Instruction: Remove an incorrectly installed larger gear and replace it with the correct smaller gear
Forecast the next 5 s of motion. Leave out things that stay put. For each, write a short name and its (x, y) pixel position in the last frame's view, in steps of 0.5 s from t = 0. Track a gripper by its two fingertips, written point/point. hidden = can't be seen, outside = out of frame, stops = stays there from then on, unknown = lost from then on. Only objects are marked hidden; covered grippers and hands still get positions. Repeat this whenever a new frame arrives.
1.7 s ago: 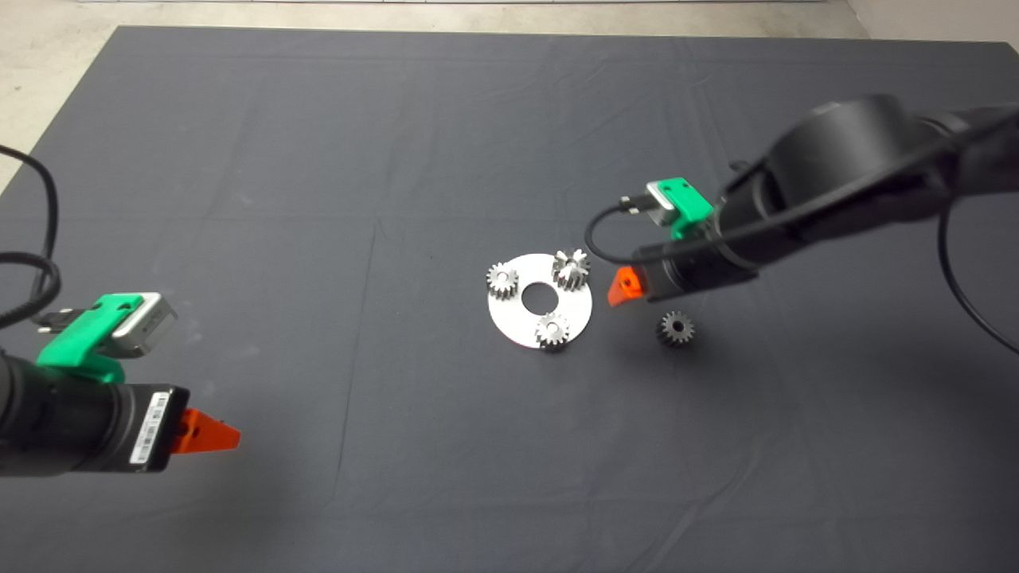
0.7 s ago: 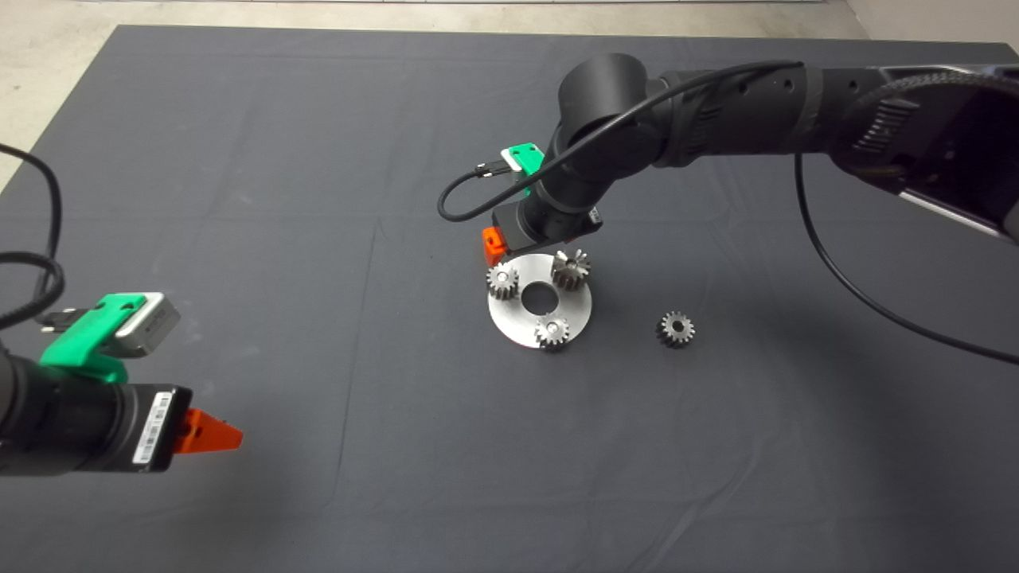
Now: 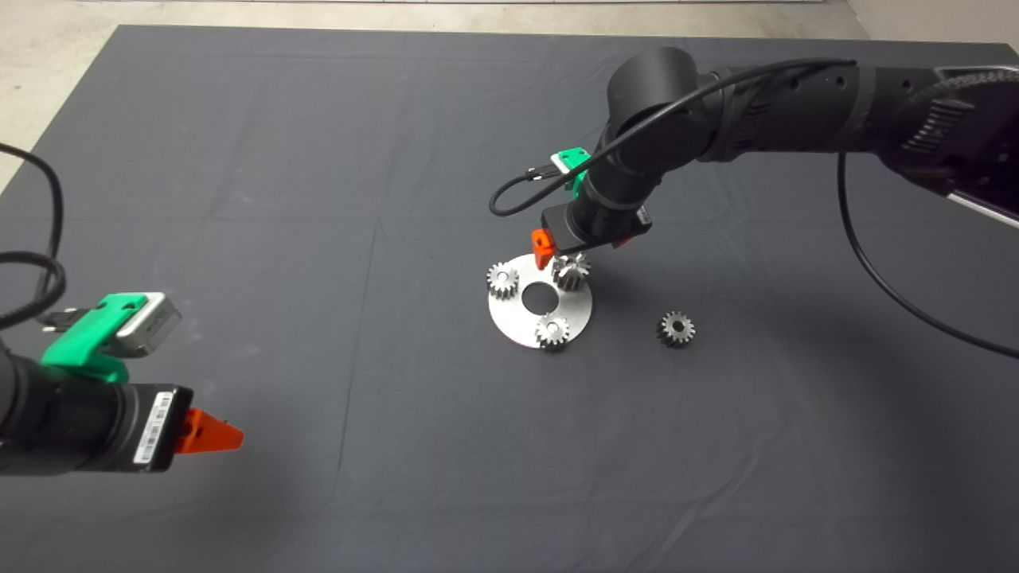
robot's right gripper: (547, 264)/(613, 247) (545, 284)/(612, 263) (540, 291)/(607, 268) (538, 295)/(603, 273) (540, 294)/(604, 274) (546, 283)/(607, 267) (547, 283)/(603, 268) (550, 275)/(605, 261) (548, 269)/(603, 256) (549, 278)/(604, 267) (551, 278)/(605, 268)

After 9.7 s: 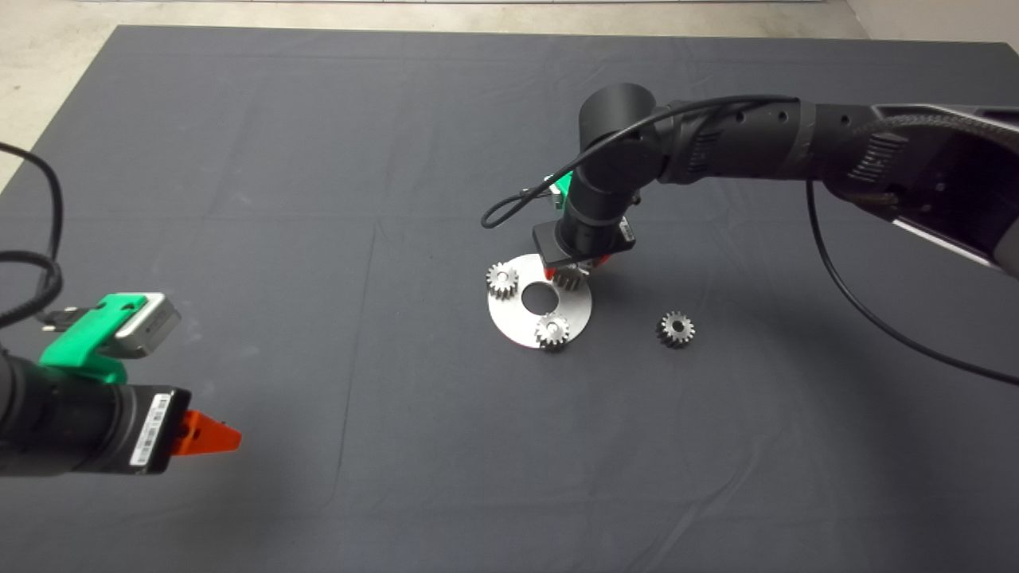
large metal gear: (570, 269) (570, 269) (570, 269) (570, 269) (570, 269) (570, 269) (570, 269) (570, 269) (570, 269) (570, 266) (571, 249)
robot's right gripper: (552, 276)/(592, 267) (556, 279)/(596, 271) (557, 280)/(597, 272) (555, 280)/(593, 272) (550, 281)/(588, 273) (555, 281)/(587, 274) (557, 280)/(586, 274) (557, 280)/(586, 274) (557, 280)/(586, 274) (557, 277)/(584, 271) (551, 248)/(580, 240)

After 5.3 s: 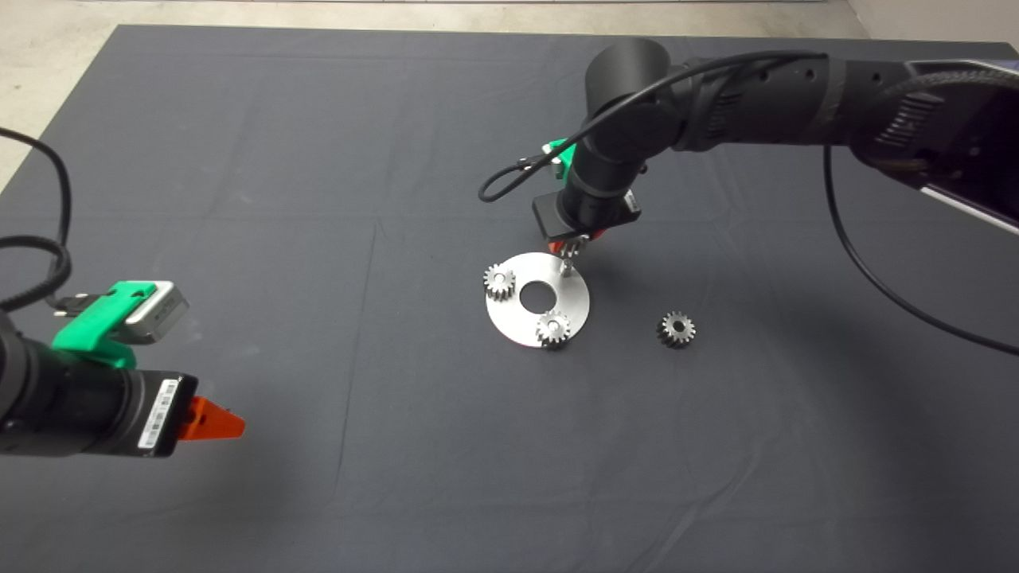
large metal gear: (572, 237) (642, 229) (665, 246) (657, 254) (652, 260) stops
robot's right gripper: (557, 246)/(585, 238) (625, 237)/(653, 233) (648, 256)/(677, 252) (642, 263)/(671, 259) (638, 263)/(673, 258) (636, 265)/(671, 259) (623, 311)/(659, 303) (690, 344)/(729, 338) (712, 346)/(751, 342) (704, 352)/(747, 347) (695, 353)/(744, 346)

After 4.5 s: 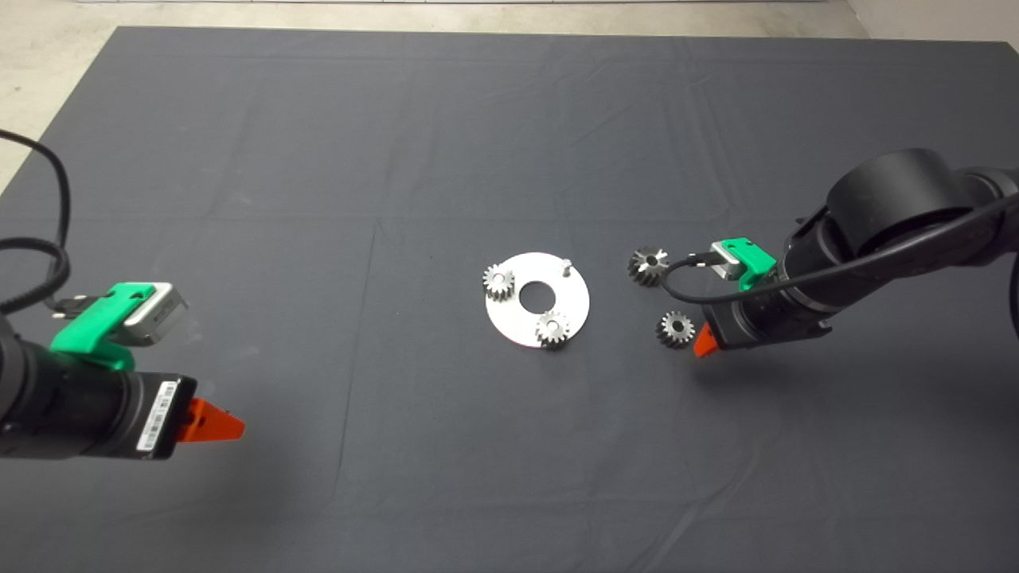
robot's right gripper: (705, 352)/(747, 347) (695, 353)/(745, 346) (693, 360)/(742, 353) (689, 352)/(736, 345) (672, 350)/(718, 342) (656, 345)/(701, 336) (655, 337)/(700, 328) stops

